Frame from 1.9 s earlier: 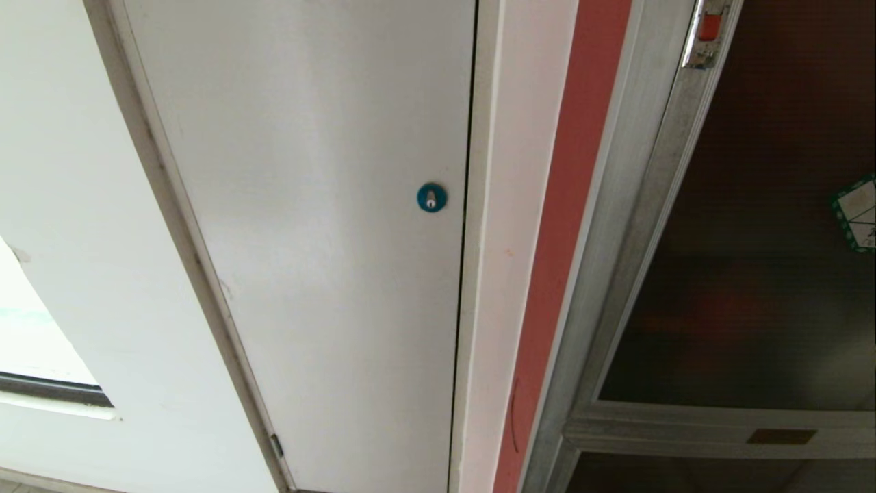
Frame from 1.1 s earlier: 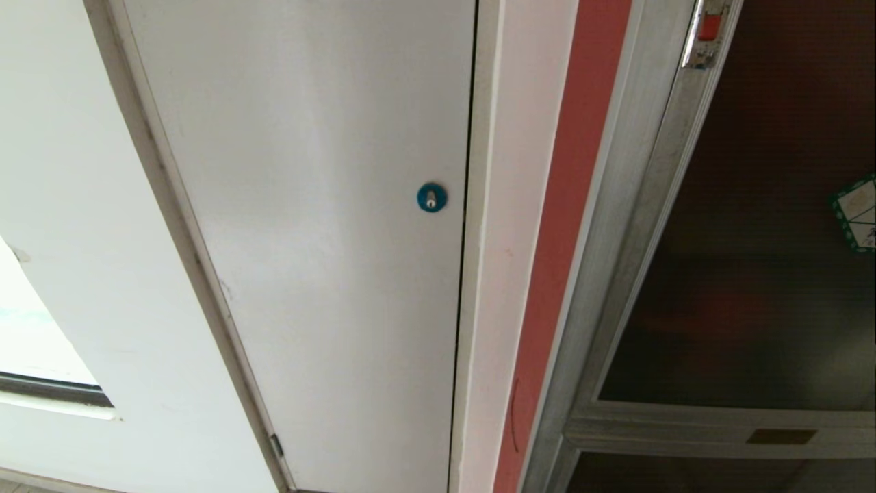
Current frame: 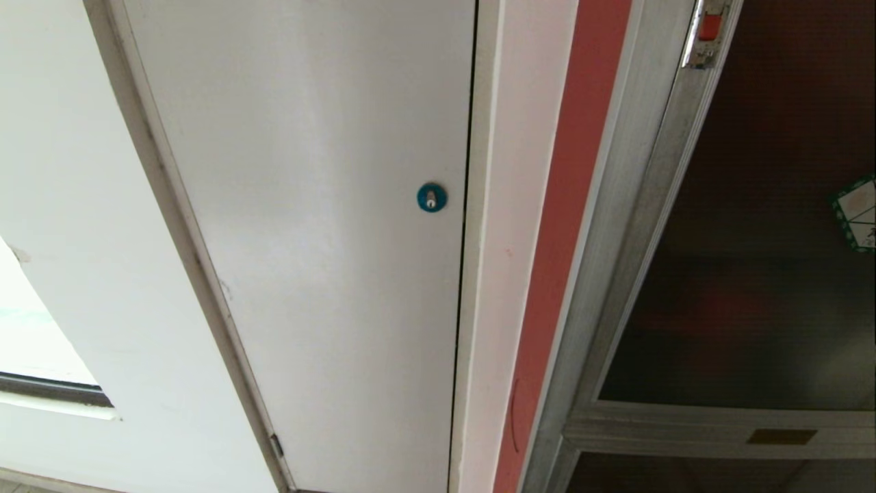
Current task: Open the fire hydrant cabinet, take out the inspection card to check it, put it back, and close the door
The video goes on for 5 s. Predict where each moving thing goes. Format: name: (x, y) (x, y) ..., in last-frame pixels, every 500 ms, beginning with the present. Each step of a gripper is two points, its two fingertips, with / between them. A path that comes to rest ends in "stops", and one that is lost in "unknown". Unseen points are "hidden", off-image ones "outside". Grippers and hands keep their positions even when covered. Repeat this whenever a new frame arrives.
right gripper: outside outside outside outside (712, 27)/(714, 15) (705, 32)/(708, 20) (697, 36)/(701, 23) (700, 52)/(703, 40) (715, 65)/(718, 53) (726, 63)/(734, 48) (696, 36)/(748, 25)

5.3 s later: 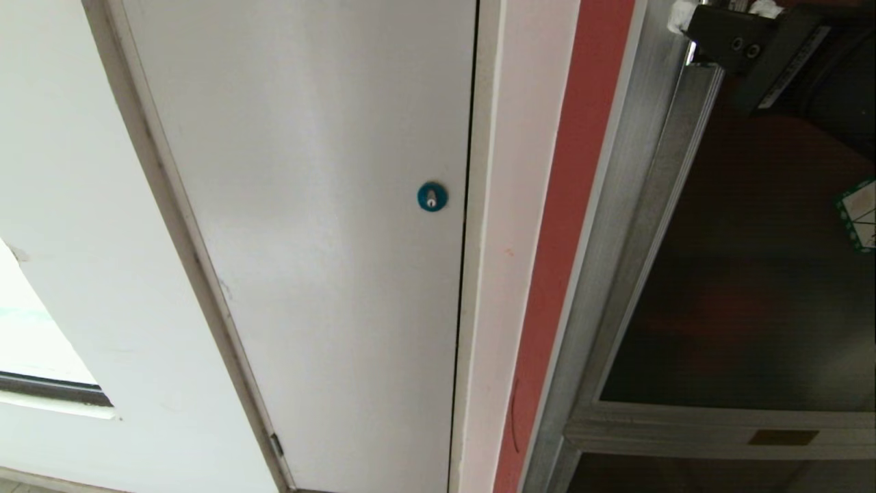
metal-framed hydrant cabinet door: (753, 227) (753, 227) (753, 227) (753, 227) (753, 227) (754, 231) (761, 248) (770, 266) (776, 277) stops
right gripper: (675, 16)/(757, 8) (671, 1)/(747, 1) (670, 0)/(734, 0) (684, 2)/(715, 0) (696, 2)/(710, 0) (709, 1)/(720, 0) (732, 0)/(743, 0) outside outside outside outside

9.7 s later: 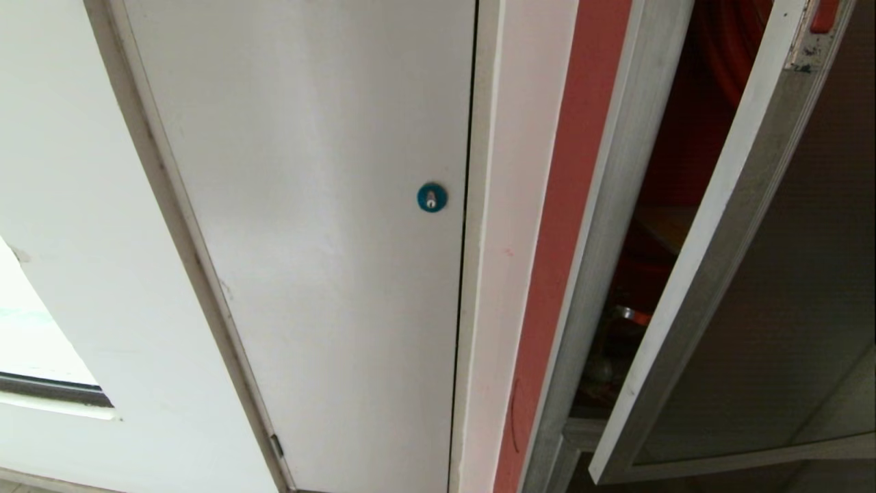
metal-framed hydrant cabinet door: (773, 274) (773, 274) (773, 274) (773, 274) (773, 274) (773, 274) (778, 281) (793, 332) (829, 435) (853, 472) (865, 481)
left gripper: outside (129, 475)/(133, 485) (305, 354)/(308, 363) (471, 265)/(472, 272) (571, 259)/(571, 266) (637, 273)/(638, 279) (666, 300)/(666, 308) (702, 343)/(702, 352) (779, 409)/(780, 420) (830, 445)/(836, 459) (843, 467)/(849, 481)

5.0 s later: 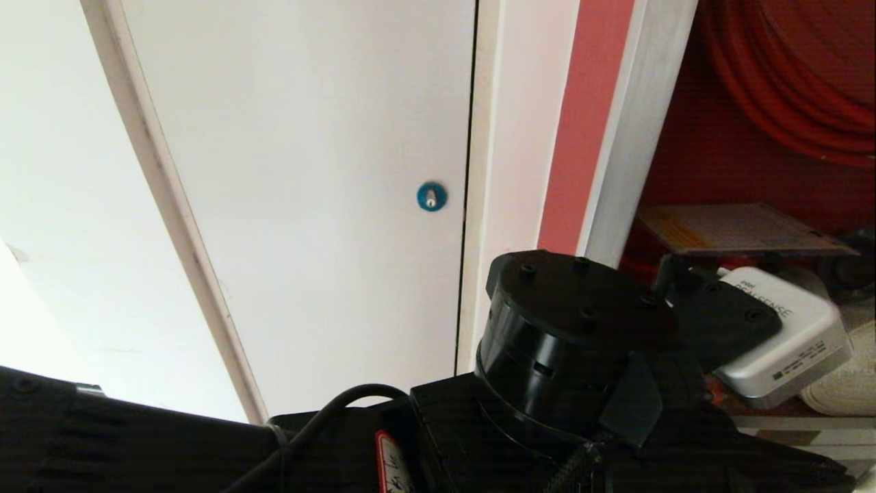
left gripper: (843, 467)/(849, 481) (700, 387)/(701, 397) (468, 317)/(469, 325) (305, 302)/(308, 311) (134, 301)/(139, 311) outside outside outside outside outside outside

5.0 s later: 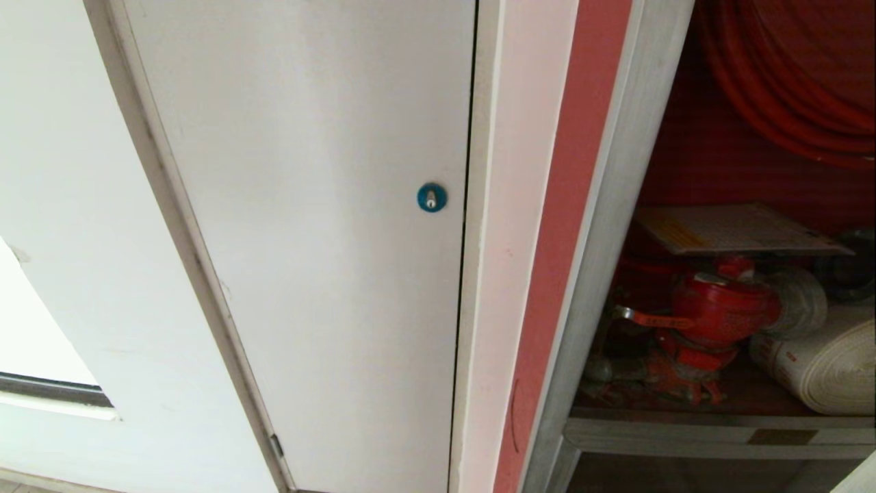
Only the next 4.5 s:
metal-framed hydrant cabinet door: (861, 478) (861, 478) (861, 478) (837, 451) (799, 330) (764, 205) (739, 164) (721, 150) (712, 147) (712, 147)

